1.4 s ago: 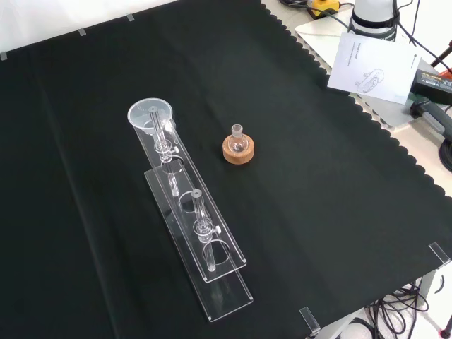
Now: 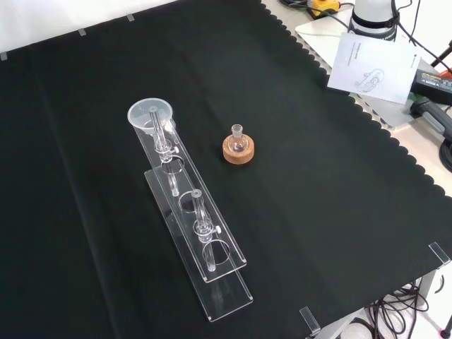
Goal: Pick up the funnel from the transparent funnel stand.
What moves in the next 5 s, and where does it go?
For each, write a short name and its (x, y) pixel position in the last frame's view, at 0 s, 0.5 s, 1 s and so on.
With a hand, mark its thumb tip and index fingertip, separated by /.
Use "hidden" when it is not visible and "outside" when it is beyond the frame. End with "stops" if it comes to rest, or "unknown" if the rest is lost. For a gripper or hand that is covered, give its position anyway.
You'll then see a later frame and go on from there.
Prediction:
robot hand: outside outside (184, 39)/(128, 26) (183, 59)/(123, 49) (182, 84)/(117, 78) (185, 98)/(117, 95) (188, 112)/(118, 112) (186, 120)/(117, 121) (187, 123)/(118, 124) (184, 126)/(115, 128) (180, 128)/(114, 130)

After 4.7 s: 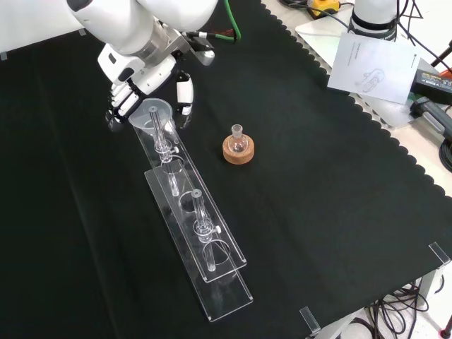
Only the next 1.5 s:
translucent plastic funnel: (150, 118) (150, 118) (149, 109) (148, 90)
robot hand: (182, 127)/(114, 129) (178, 129)/(114, 131) (173, 121)/(118, 118) (170, 106)/(116, 93)

